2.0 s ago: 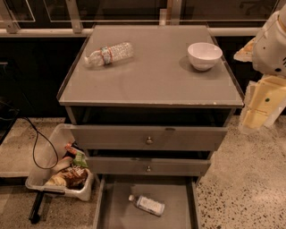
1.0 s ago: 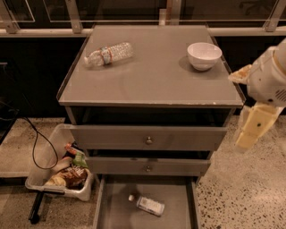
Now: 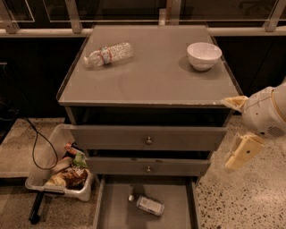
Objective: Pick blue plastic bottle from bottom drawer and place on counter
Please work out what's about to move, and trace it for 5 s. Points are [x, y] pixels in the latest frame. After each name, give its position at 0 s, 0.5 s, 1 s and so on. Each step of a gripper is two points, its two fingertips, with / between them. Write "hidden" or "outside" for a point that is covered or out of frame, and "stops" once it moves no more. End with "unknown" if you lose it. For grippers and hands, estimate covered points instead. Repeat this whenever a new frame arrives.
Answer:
robot gripper: [222, 102]/[227, 170] [211, 123]/[208, 183] [203, 142]/[193, 196] [195, 154]/[183, 205] [189, 156]/[181, 208] [183, 163]/[174, 216] [177, 171]/[167, 221] [172, 177]/[162, 224] [170, 180]/[158, 225] [166, 181]/[155, 225] [162, 182]/[153, 225]

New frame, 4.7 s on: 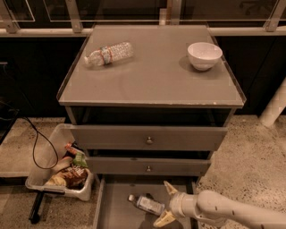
blue-labelled plastic bottle: [148, 205] [148, 205] [148, 205] [148, 205] [148, 205] [148, 205] [147, 205] [147, 205] [149, 204] [152, 202] [158, 199]
robot gripper: [164, 182]/[154, 225] [161, 183]/[152, 224] [159, 184]/[151, 223] [158, 186]/[150, 224] [157, 189]/[149, 225] [156, 193]/[148, 224] [151, 199]/[147, 216] [152, 198]/[148, 214] [154, 197]/[150, 213] [157, 195]/[154, 212] [163, 191]/[160, 210]

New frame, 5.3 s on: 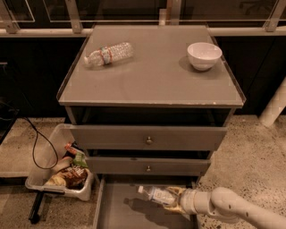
blue-labelled plastic bottle: [161, 196] [165, 193] [169, 189] [172, 185] [175, 176] [178, 165] [183, 155] [183, 156] [187, 139] [189, 110] [186, 94]
robot gripper: [167, 188]/[164, 207] [170, 185]/[167, 205] [174, 181]/[171, 201] [178, 176]/[175, 197] [181, 166]/[179, 188] [183, 153]/[182, 178] [188, 143]/[187, 169] [189, 143]/[187, 170] [192, 125]/[190, 153] [193, 96]/[191, 125] [191, 81]/[188, 109]

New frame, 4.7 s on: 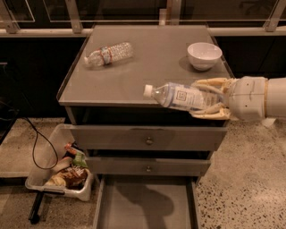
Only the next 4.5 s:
blue-labelled plastic bottle: [188, 98] [185, 92] [179, 81] [172, 67] [164, 54] [163, 57] [157, 61] [153, 63] stops
robot gripper: [193, 84]/[189, 113] [191, 79]/[187, 107] [185, 69]/[181, 96] [178, 56]/[173, 81] [172, 44]/[164, 66] [170, 49]/[162, 68] [165, 53]/[156, 71] [161, 55]/[151, 72] stops

